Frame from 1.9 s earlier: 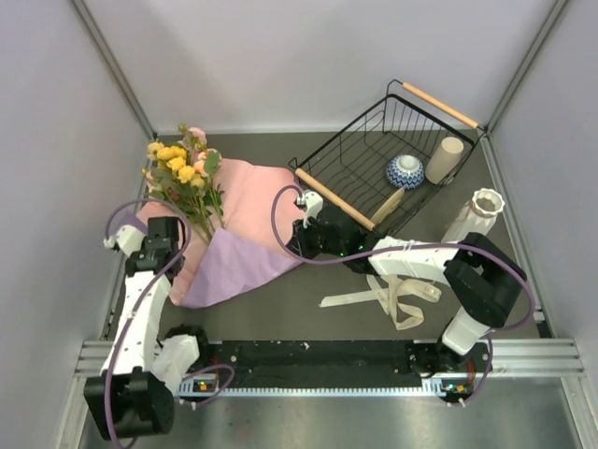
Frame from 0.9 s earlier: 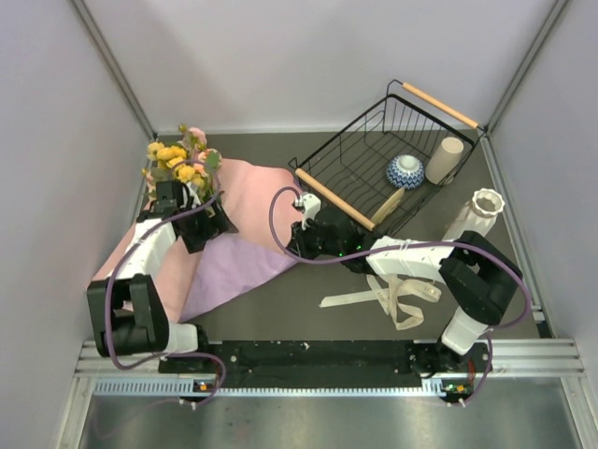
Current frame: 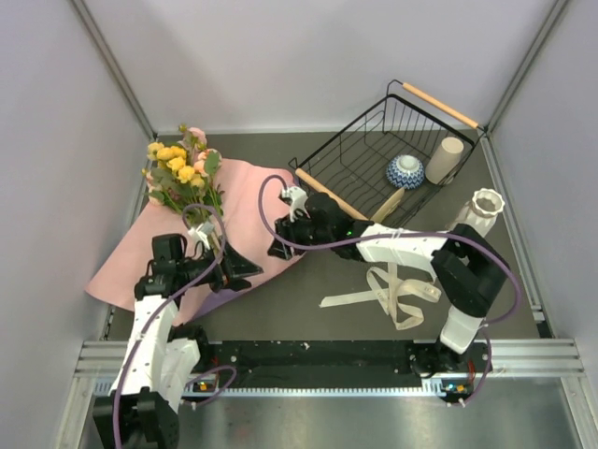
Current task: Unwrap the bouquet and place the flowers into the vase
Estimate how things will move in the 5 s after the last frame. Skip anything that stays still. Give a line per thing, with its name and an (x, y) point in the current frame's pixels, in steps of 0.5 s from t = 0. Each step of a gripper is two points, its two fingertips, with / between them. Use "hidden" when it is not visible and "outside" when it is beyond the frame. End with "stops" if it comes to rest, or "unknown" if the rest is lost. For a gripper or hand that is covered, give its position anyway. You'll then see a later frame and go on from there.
pink and purple wrapping paper: (209, 239) (211, 249) (212, 252) stops
peach rose stem with bud: (181, 211) (181, 211) (181, 211) (181, 212) (180, 212) (180, 212) (163, 181) (248, 163) (298, 164) (294, 165) (291, 166)
robot's left gripper: (251, 283)/(261, 269) (200, 244)/(224, 230) (200, 242)/(216, 222) (190, 240)/(194, 229) (191, 234)/(195, 225) (195, 226)/(195, 226) (182, 207)/(182, 207) (259, 206)/(259, 206) (296, 213)/(296, 213) (282, 211)/(282, 211) (278, 210)/(278, 210)
robot's right gripper: (269, 252)/(279, 244) (267, 293)/(272, 288) (277, 296)/(282, 290) (280, 254)/(287, 247) (276, 256)/(283, 250) (275, 257)/(281, 250) (278, 257)/(284, 250) (287, 236)/(295, 229) (302, 203)/(312, 197) (293, 194)/(298, 192) (273, 195)/(279, 195)

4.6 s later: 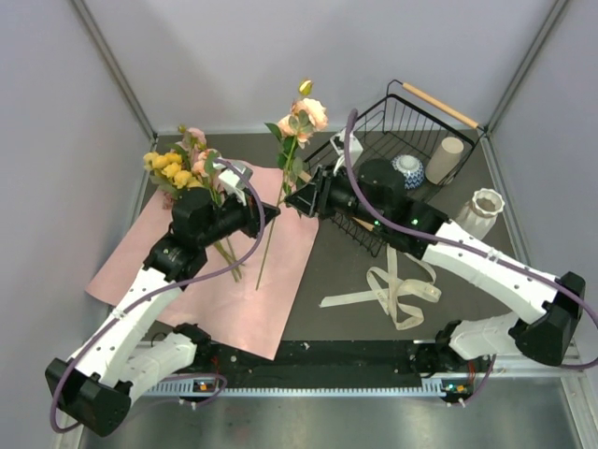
peach rose stem with bud: (291, 165) (292, 167) (308, 164) (392, 138) (476, 113) (499, 106) (513, 108) (516, 133) (512, 161) (505, 168) (498, 167)
robot's left gripper: (279, 210)/(279, 210) (278, 210)/(278, 210) (281, 213)/(281, 213) (279, 212)/(285, 216) (272, 193)/(291, 209) (269, 198)/(288, 212) stops
robot's right gripper: (286, 198)/(291, 197) (276, 192)/(283, 192) (278, 190)/(285, 190) (285, 189)/(285, 189) (420, 140)/(420, 140) (531, 110)/(531, 110) (507, 124)/(507, 124) (508, 151)/(508, 151) (499, 181)/(499, 181) (490, 189)/(496, 193) (480, 179)/(513, 195)

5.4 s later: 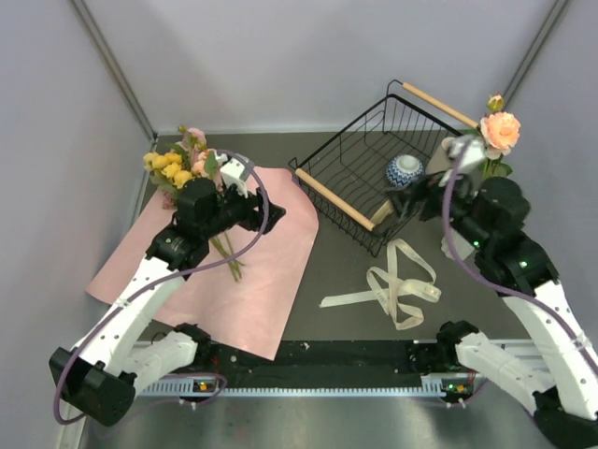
peach rose stem with two blooms: (211, 196) (211, 196) (211, 196) (211, 196) (211, 196) (211, 196) (211, 197) (208, 186) (202, 107) (255, 143) (277, 149)
robot's left gripper: (263, 200)/(283, 210) (202, 216)/(222, 207) (213, 221)/(222, 215) (225, 232)/(232, 229) (219, 232)/(228, 229) (216, 216)/(223, 214) (216, 216)/(219, 216) (217, 203)/(217, 203) (220, 142)/(220, 142) (280, 189)/(280, 189) (294, 200)/(294, 200)
robot's right gripper: (384, 189)/(413, 178) (290, 254)/(307, 235) (282, 252)/(298, 237) (289, 250)/(306, 234) (295, 253)/(312, 237) (296, 252)/(313, 237) (297, 253)/(314, 238) (297, 254)/(314, 238) (294, 253)/(312, 238) (296, 236)/(310, 227) (303, 190)/(314, 187)

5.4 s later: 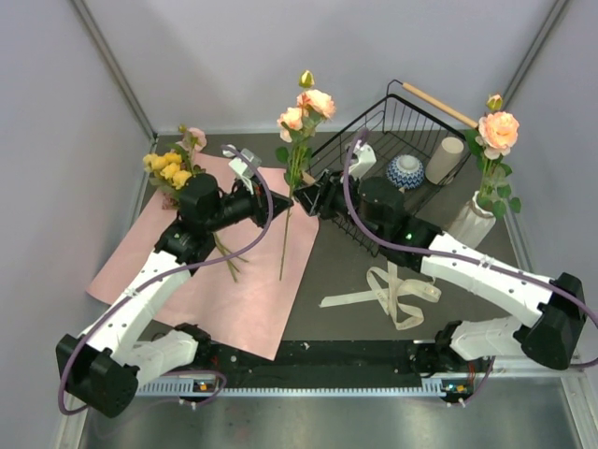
peach rose stem with two blooms: (297, 155) (296, 157) (295, 159) (296, 161) (302, 163) (375, 135) (500, 122) (521, 123) (493, 140) (497, 163) (492, 182)
robot's left gripper: (292, 201)/(292, 201) (286, 200)/(286, 200) (285, 201)/(285, 201) (285, 202)/(285, 202) (288, 204)/(288, 204) (267, 192)/(283, 202) (259, 188)/(276, 197) stops
robot's right gripper: (295, 190)/(306, 189) (286, 183)/(292, 182) (287, 182)/(293, 182) (284, 181)/(291, 181) (290, 179)/(290, 179) (333, 164)/(333, 164) (533, 129)/(533, 129) (498, 134)/(498, 134) (510, 146)/(510, 146) (500, 169)/(502, 169) (488, 183)/(497, 185)

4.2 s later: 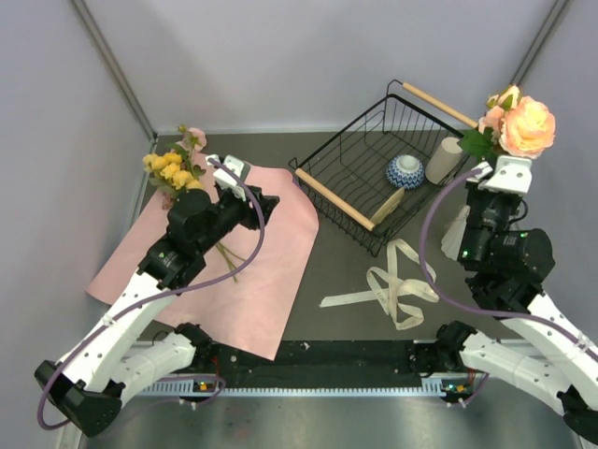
peach rose stem with two blooms: (500, 152) (494, 172) (495, 189) (498, 195) stops
robot's left gripper: (261, 189)/(278, 197) (262, 190)/(278, 198) (262, 190)/(278, 198) (262, 190)/(278, 198) (262, 190)/(278, 198) (221, 185)/(244, 186) (188, 214)/(200, 204) (203, 236)/(207, 232) (207, 240)/(209, 238) (204, 240)/(210, 234) (208, 236)/(210, 234)
robot's right gripper: (502, 156)/(502, 156) (502, 178)/(505, 179) (479, 186)/(503, 191) (488, 188)/(537, 201) (498, 156)/(553, 151) (275, 229)/(297, 202) (283, 262)/(307, 239) (292, 252)/(318, 229) stops

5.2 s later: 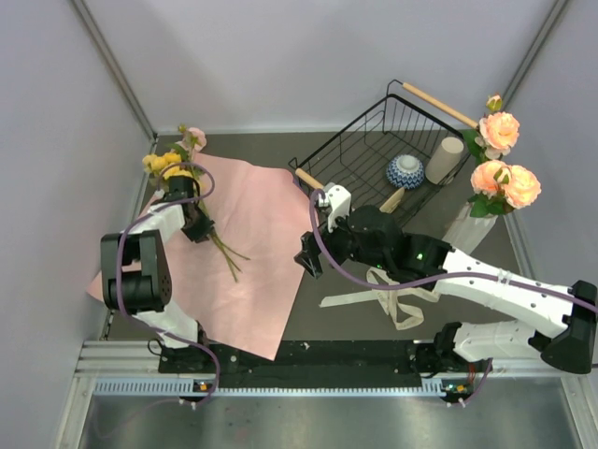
yellow flower stem: (185, 198) (177, 201) (173, 164) (270, 132) (305, 131) (314, 139) (331, 133) (422, 102) (577, 97) (591, 131) (573, 122)
robot's left gripper: (207, 238)/(211, 236) (209, 239)/(209, 239) (197, 210)/(197, 210) (285, 195)/(285, 195) (298, 205)/(298, 205) (304, 211)/(304, 211) (309, 217)/(309, 217) (304, 203)/(309, 210) (303, 207)/(308, 214) (303, 208)/(308, 216) (305, 213)/(310, 220)
robot's right gripper: (297, 256)/(322, 233) (298, 256)/(323, 233) (296, 253)/(322, 230) (296, 218)/(321, 205) (308, 198)/(324, 192) (303, 195)/(313, 192) (307, 197)/(307, 196) (385, 147)/(385, 147) (566, 102)/(567, 102) outside (582, 125)/(582, 125)

